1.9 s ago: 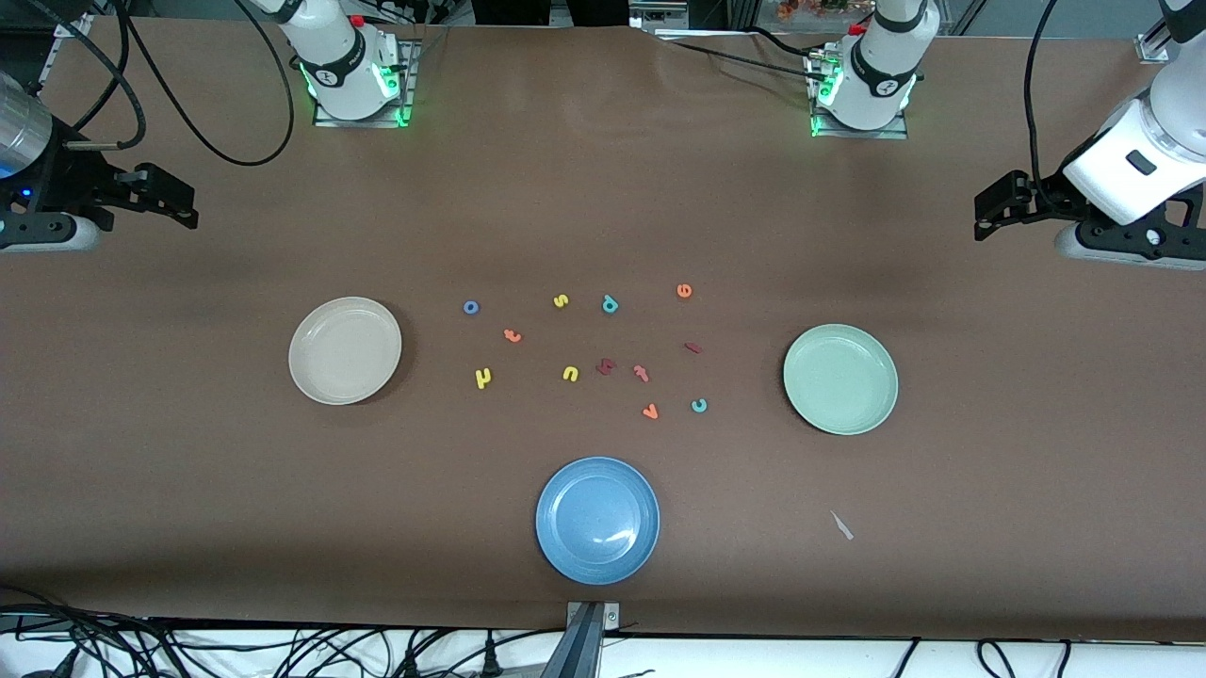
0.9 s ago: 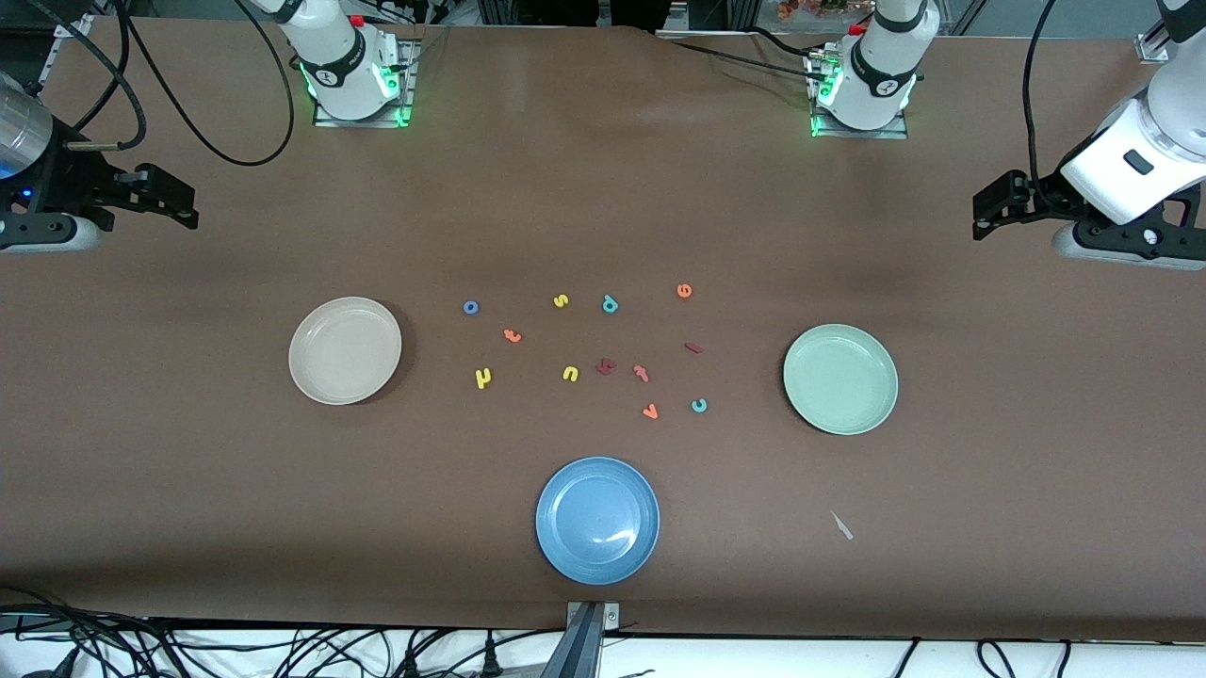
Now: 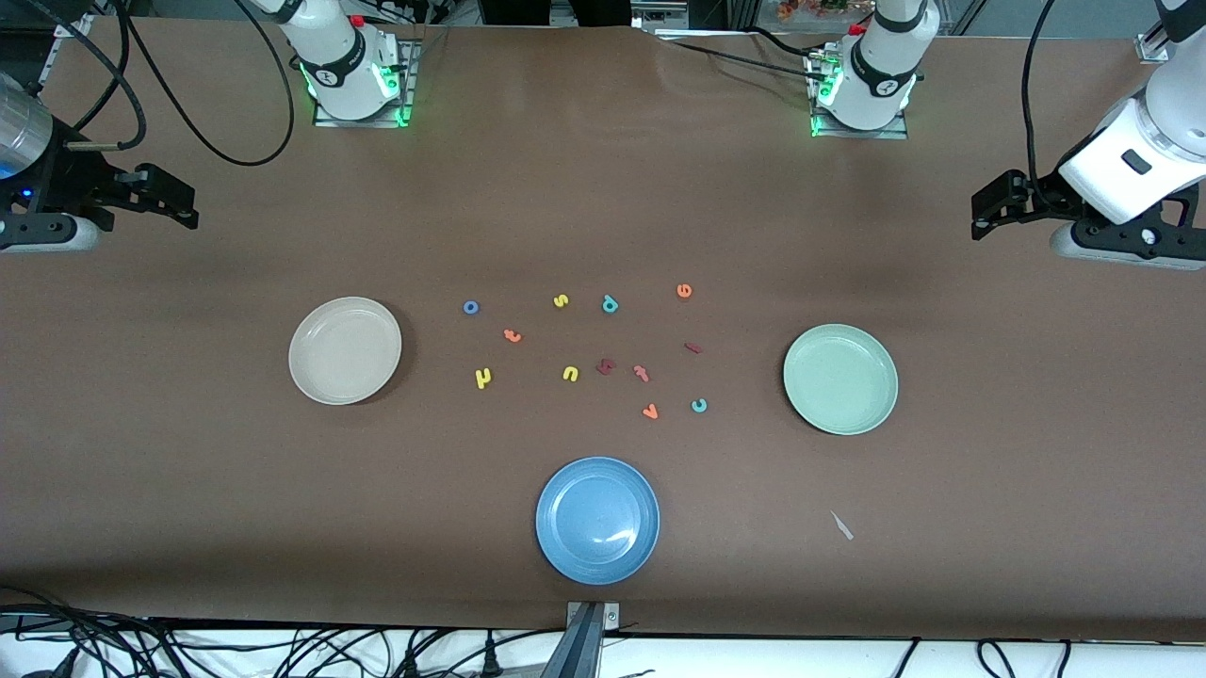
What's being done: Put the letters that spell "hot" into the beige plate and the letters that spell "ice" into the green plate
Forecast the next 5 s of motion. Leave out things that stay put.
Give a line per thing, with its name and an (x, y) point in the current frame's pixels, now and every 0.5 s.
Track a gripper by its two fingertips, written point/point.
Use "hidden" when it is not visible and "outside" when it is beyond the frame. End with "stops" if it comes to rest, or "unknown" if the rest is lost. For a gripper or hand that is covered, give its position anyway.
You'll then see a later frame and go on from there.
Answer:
robot's left gripper: (975, 234)/(1051, 243) (974, 234)/(1050, 243) (973, 234)/(1049, 243) (973, 234)/(1049, 243) (973, 234)/(1049, 243) (972, 234)/(1049, 243) (972, 234)/(1049, 242) (972, 233)/(1048, 242) (972, 233)/(1048, 242) (972, 233)/(1048, 242) (942, 242)/(1016, 253)

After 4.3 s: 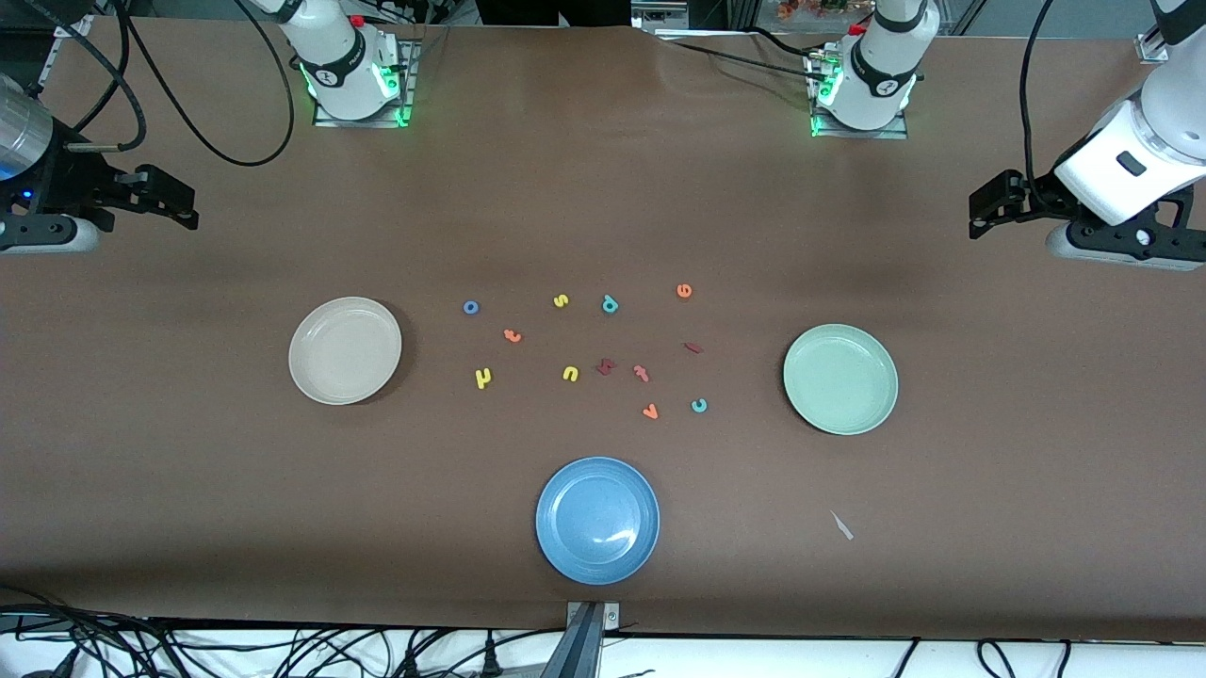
robot's left gripper: (972, 233)/(1048, 242) (955, 235)/(1030, 245) (899, 267)/(969, 275) (805, 309)/(866, 294) (725, 343)/(768, 309) (685, 353)/(714, 319) (676, 351)/(692, 329) (668, 345)/(681, 328) (677, 347)/(689, 331) (687, 352)/(694, 344) (689, 353)/(691, 350)
robot's right gripper: (116, 225)/(192, 223) (117, 226)/(194, 224) (193, 263)/(261, 257) (278, 295)/(339, 285) (348, 306)/(404, 301) (424, 302)/(474, 301) (438, 298)/(485, 299) (451, 293)/(496, 295) (451, 301)/(488, 303) (455, 304)/(482, 305) (458, 308)/(483, 309)

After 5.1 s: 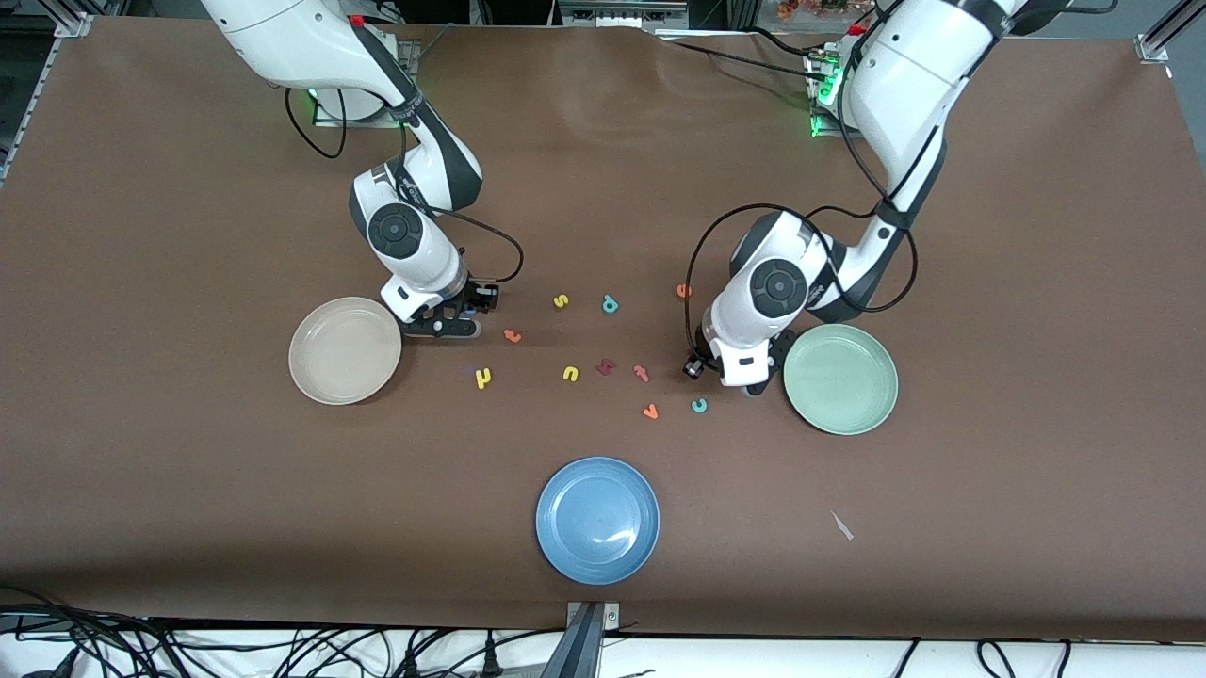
blue letter o: (467, 313) (466, 313) hidden hidden hidden (356, 365) hidden hidden (356, 365) stops
robot's left gripper: (692, 358)/(694, 355) (754, 369)/(756, 366) (802, 371)/(806, 369) (820, 354)/(823, 354) (826, 357)/(829, 358) (823, 358)/(828, 359) (810, 358)/(847, 367) (804, 356)/(854, 369) (739, 331)/(790, 335) (670, 288)/(720, 287) (658, 276)/(704, 278)
robot's right gripper: (459, 309)/(483, 309) (462, 310)/(477, 310) (463, 310)/(477, 310) (423, 327)/(438, 327) (354, 356)/(369, 353) (355, 365)/(398, 354) (386, 369)/(437, 358) (430, 381)/(478, 367) (447, 388)/(495, 375) (458, 388)/(499, 378) (463, 382)/(494, 376)

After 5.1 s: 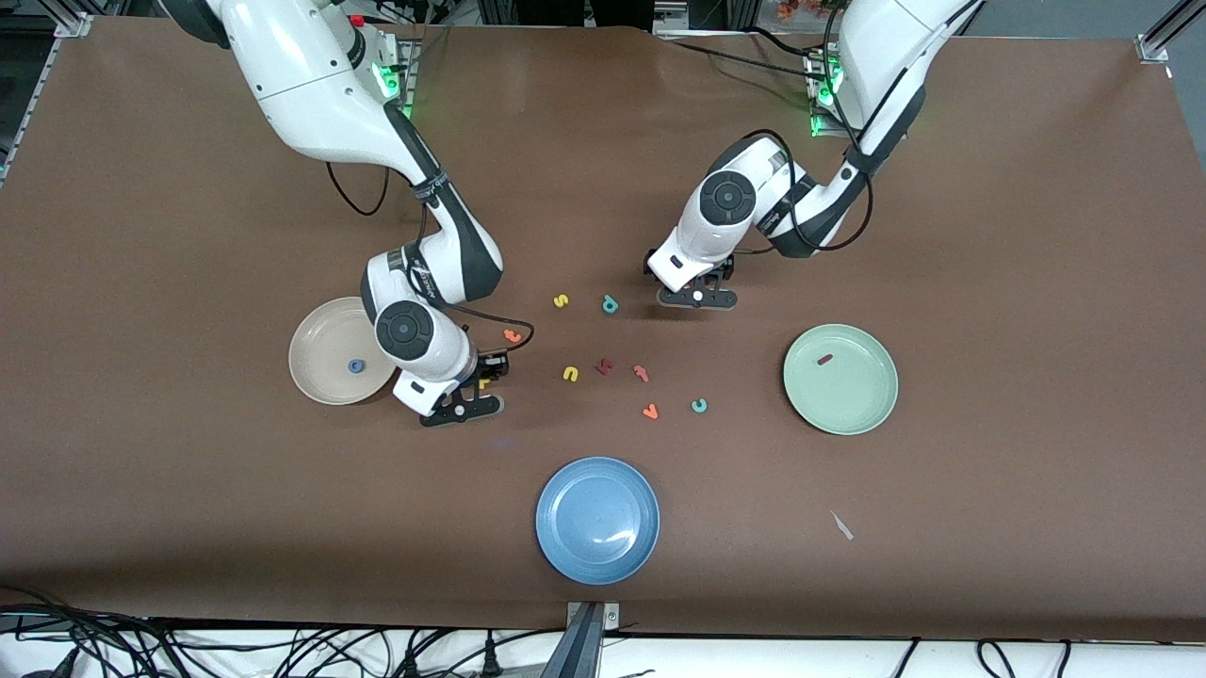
yellow letter h: (482, 379) (482, 379) (482, 379) (470, 380) (412, 370) (358, 360) (375, 360) stops
robot's left gripper: (656, 275)/(701, 278) (660, 279)/(698, 283) (670, 288)/(701, 292) (678, 291)/(691, 293) (684, 298)/(696, 299) (734, 326)/(748, 329) (792, 352)/(805, 358) (813, 362)/(825, 370) (802, 368)/(814, 377) (791, 367)/(828, 389) (791, 383)/(839, 411)
robot's right gripper: (464, 382)/(493, 376) (467, 381)/(488, 378) (473, 380)/(486, 378) (462, 378)/(475, 376) (398, 362)/(411, 357) (346, 362)/(361, 354) (388, 355)/(428, 334) (436, 349)/(477, 320) (468, 356)/(506, 325) (487, 351)/(518, 325) (501, 344)/(514, 333)

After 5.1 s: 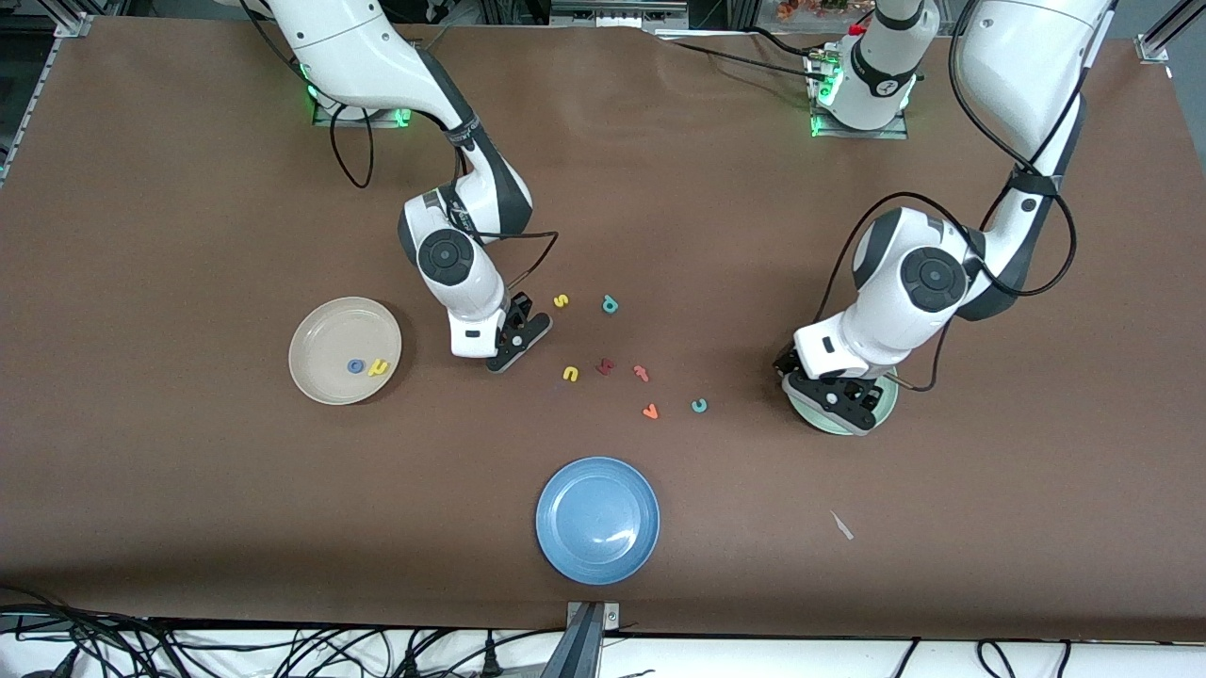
robot's left gripper: (783, 382)/(831, 411) (735, 378)/(787, 394) (701, 397)/(752, 397) (682, 394)/(730, 390) (682, 403)/(728, 399) (684, 404)/(720, 402) (685, 404)/(715, 401) (692, 404)/(704, 403) (701, 399)/(714, 397) (754, 415)/(768, 416) (835, 389)/(849, 394)
robot's right gripper: (503, 343)/(512, 335) (497, 349)/(505, 342) (402, 369)/(411, 363) (345, 370)/(355, 366) (343, 370)/(382, 354) (350, 362)/(401, 349) (377, 348)/(431, 340) (357, 342)/(411, 335) (255, 334)/(315, 327) (172, 285)/(245, 279) (126, 254)/(202, 251)

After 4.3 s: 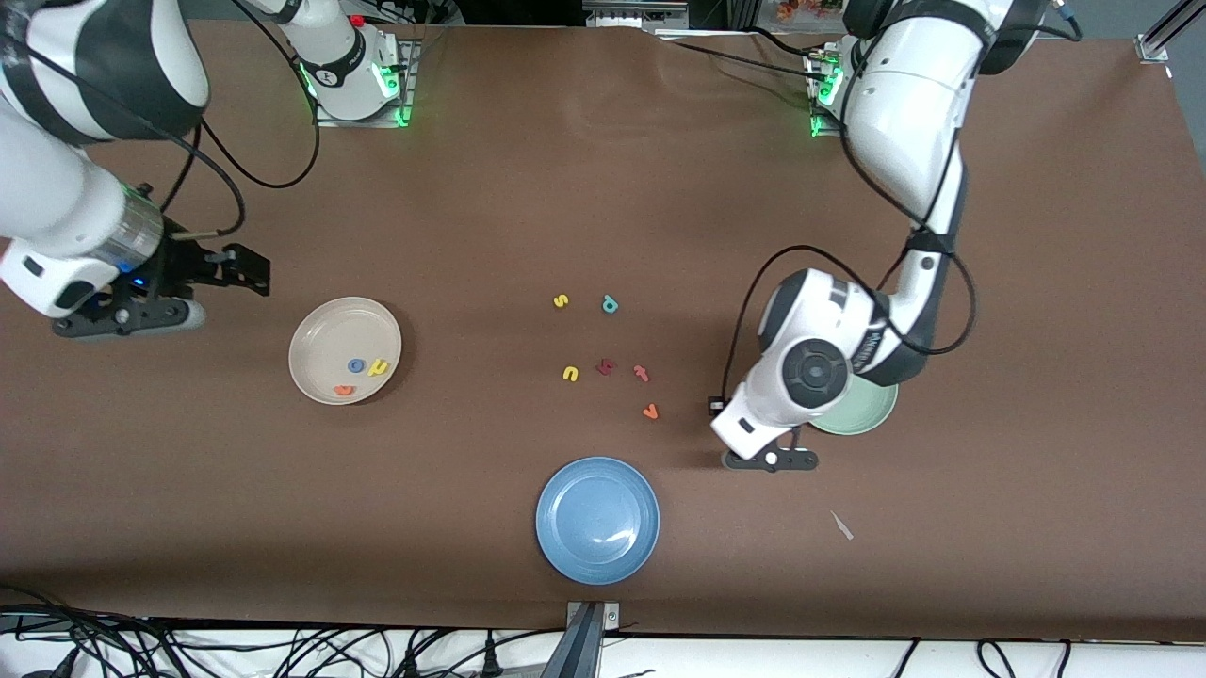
robot's left gripper: (731, 412)/(744, 412) (814, 403)/(827, 406) (833, 374)/(846, 379) (830, 376)/(842, 381) (828, 375)/(868, 393) (883, 351)/(940, 374) (965, 299)/(1032, 315) (1016, 225)/(1091, 235) stops
robot's right gripper: (194, 298)/(264, 290) (140, 260)/(216, 256) (107, 247)/(184, 245) (86, 242)/(165, 243) (97, 243)/(173, 243) (103, 243)/(177, 243) stops

